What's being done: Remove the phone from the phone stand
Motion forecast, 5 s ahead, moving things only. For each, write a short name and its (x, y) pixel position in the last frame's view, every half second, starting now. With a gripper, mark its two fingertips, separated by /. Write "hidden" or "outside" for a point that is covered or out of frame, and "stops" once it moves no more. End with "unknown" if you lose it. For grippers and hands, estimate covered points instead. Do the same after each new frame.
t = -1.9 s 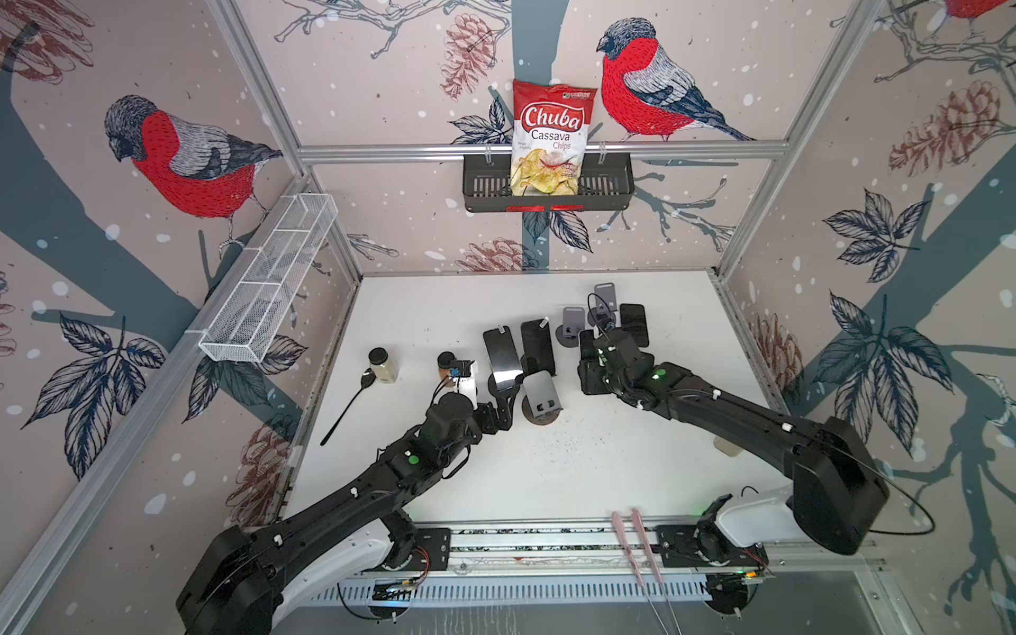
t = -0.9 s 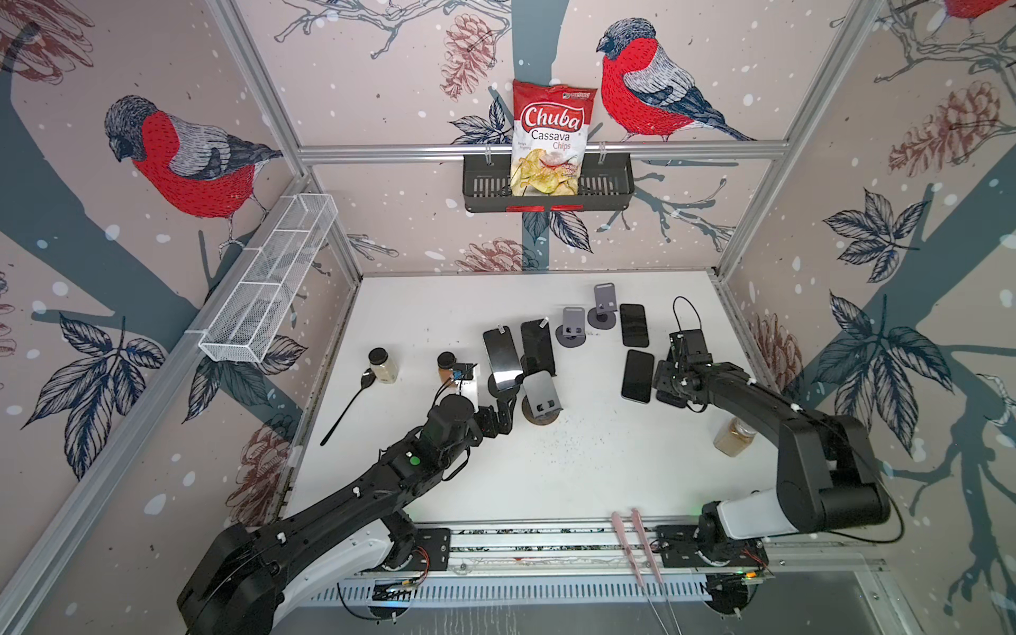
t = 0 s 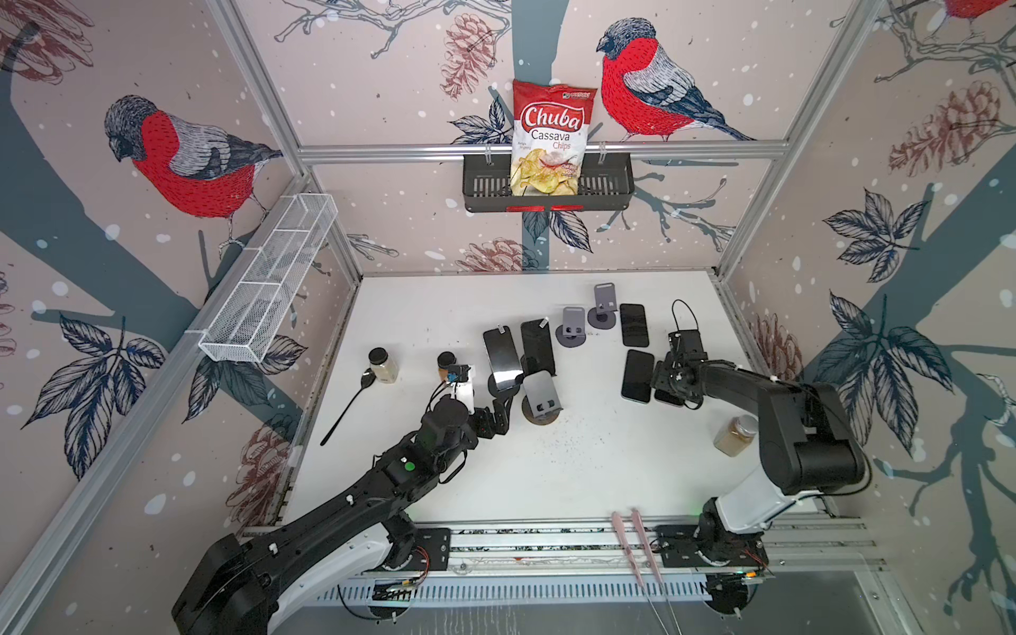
robot's left gripper: (475, 391)/(511, 396) (472, 392)/(509, 395) (477, 391)/(514, 395) (487, 387)/(525, 390) (510, 384)/(550, 384) (524, 386)/(563, 383) (521, 393)/(560, 387) (526, 393)/(557, 388) (529, 392)/(556, 387) (519, 399)/(547, 394) (498, 412)/(525, 404)
robot's right gripper: (658, 381)/(685, 391) (658, 378)/(686, 388) (653, 375)/(688, 388) (638, 357)/(676, 366) (637, 361)/(675, 371) stops

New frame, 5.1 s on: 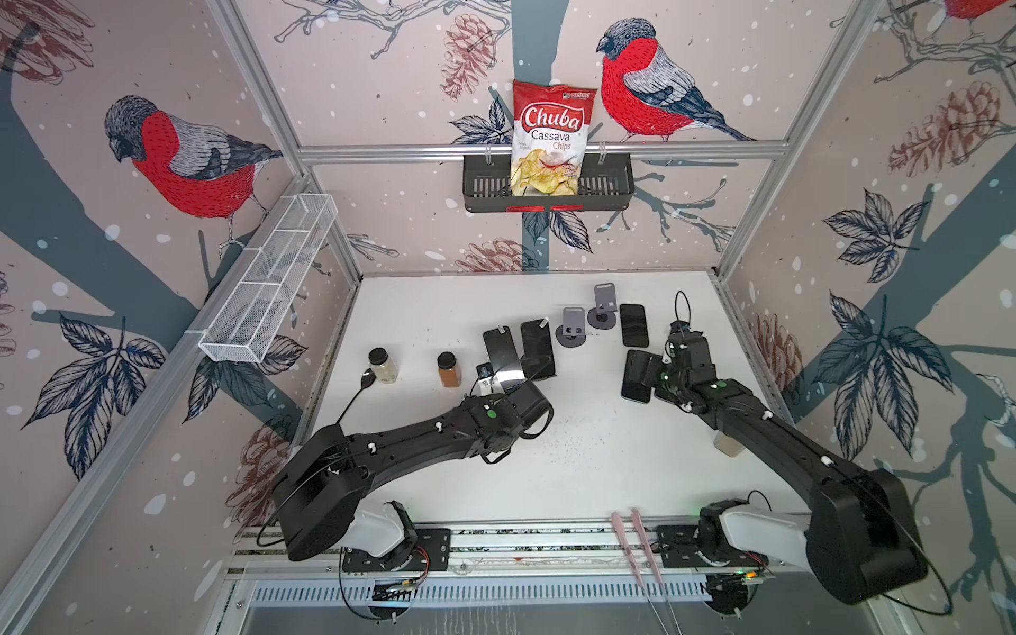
robot's left gripper: (489, 416)/(516, 407) (457, 417)/(484, 405) (447, 404)/(475, 392) (451, 405)/(478, 393) (445, 402)/(481, 385) (433, 399)/(469, 380) (431, 392)/(466, 376) (443, 390)/(478, 378) stops
robot's right gripper: (631, 360)/(668, 369) (627, 359)/(664, 368) (619, 357)/(656, 365) (614, 355)/(651, 361) (610, 353)/(647, 359) (594, 352)/(631, 355) (558, 354)/(594, 351) (528, 353)/(563, 344) (522, 353)/(556, 343) stops

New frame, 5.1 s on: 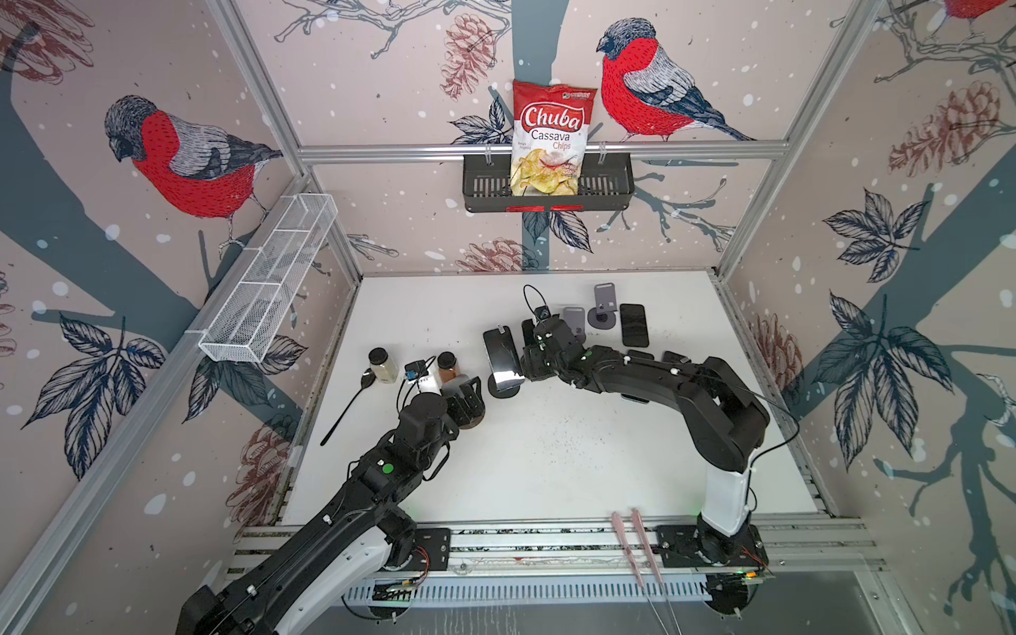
black phone: (538, 348) (543, 332) (576, 345) (588, 356) (595, 366) (602, 373) stops
robot's right gripper: (525, 353)/(550, 345) (530, 338)/(557, 330) (563, 348)/(590, 345) (583, 364)/(609, 364) (585, 374)/(611, 376) (589, 374)/(615, 376) (589, 374)/(615, 376) (587, 375)/(615, 376) (583, 371)/(614, 373) (573, 361)/(607, 361) (550, 359)/(585, 353)

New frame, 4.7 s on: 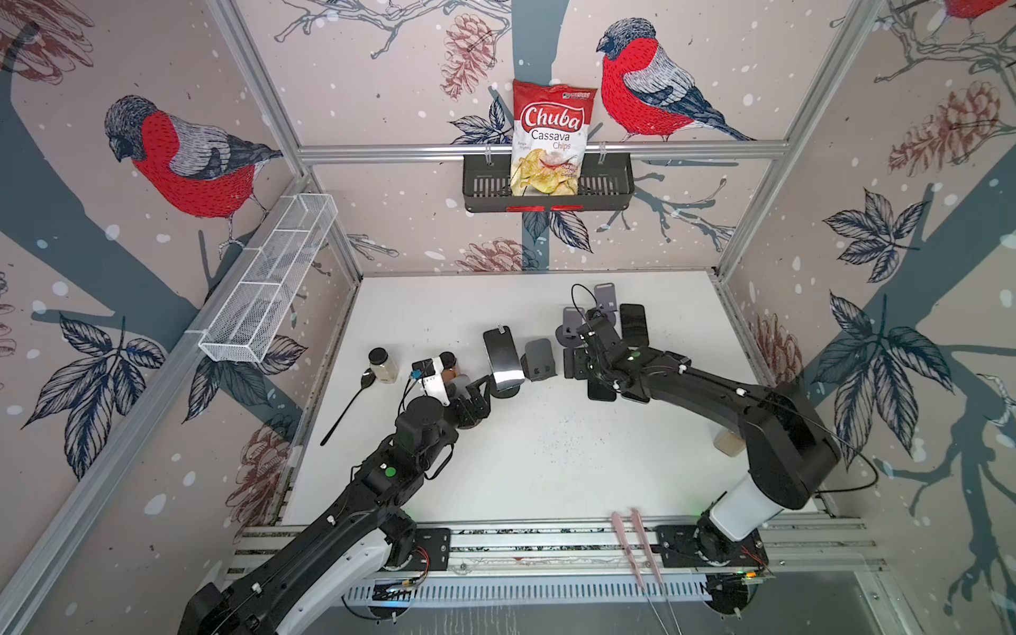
black phone: (503, 356) (503, 356) (503, 356) (503, 356) (503, 356) (502, 355) (503, 354) (506, 350) (521, 346) (559, 374) (566, 404)
robot's left gripper: (455, 385)/(489, 378) (449, 389)/(482, 381) (442, 391)/(476, 383) (440, 394)/(474, 386) (438, 395)/(473, 387) (437, 395)/(472, 387) (438, 395)/(473, 387) (438, 394)/(473, 386) (440, 394)/(475, 386) (453, 387)/(487, 382) (472, 383)/(503, 380)
robot's right gripper: (565, 360)/(600, 358) (538, 358)/(574, 350) (506, 361)/(540, 348) (488, 366)/(520, 351) (488, 369)/(517, 356) (489, 369)/(513, 357) (491, 365)/(515, 354) (491, 361)/(515, 350) (507, 356)/(532, 346) (548, 384)/(574, 376) (559, 425)/(586, 417)

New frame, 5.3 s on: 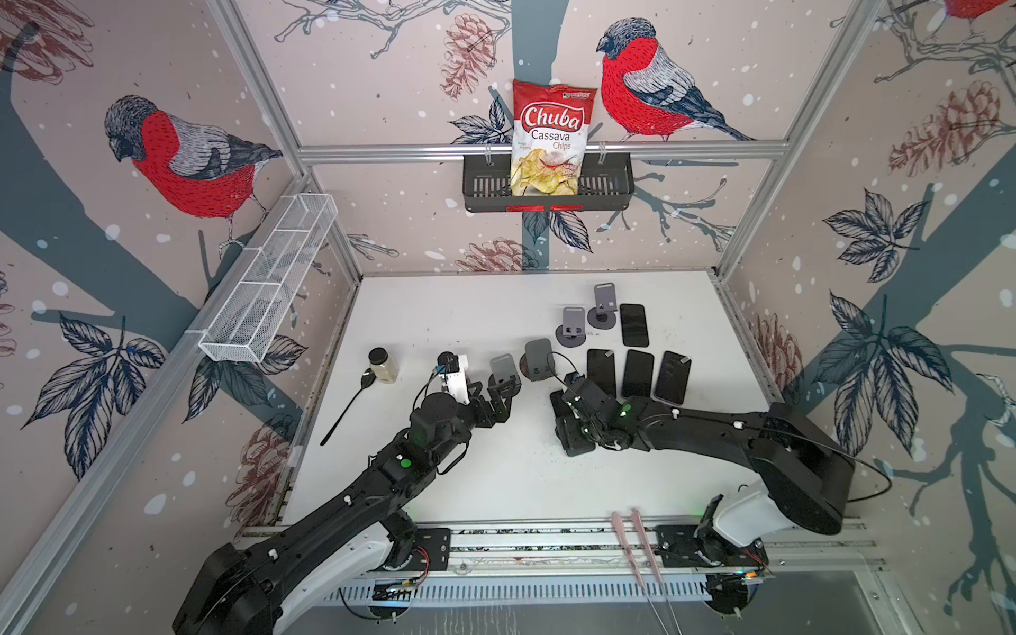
robot's left gripper: (482, 383)/(513, 382) (478, 380)/(510, 378) (477, 379)/(509, 377) (475, 380)/(507, 377) (471, 384)/(503, 382) (464, 386)/(497, 383) (441, 386)/(478, 378) (378, 403)/(417, 382) (360, 404)/(399, 382) (363, 393)/(403, 375) (372, 376)/(410, 362)
robot's right gripper: (557, 432)/(583, 423) (553, 433)/(580, 424) (551, 425)/(577, 417) (551, 425)/(578, 417) (551, 428)/(578, 420) (548, 425)/(581, 416) (569, 377)/(606, 372) (637, 344)/(675, 354) (666, 356)/(705, 367) (677, 357)/(716, 368) (676, 351)/(716, 361)

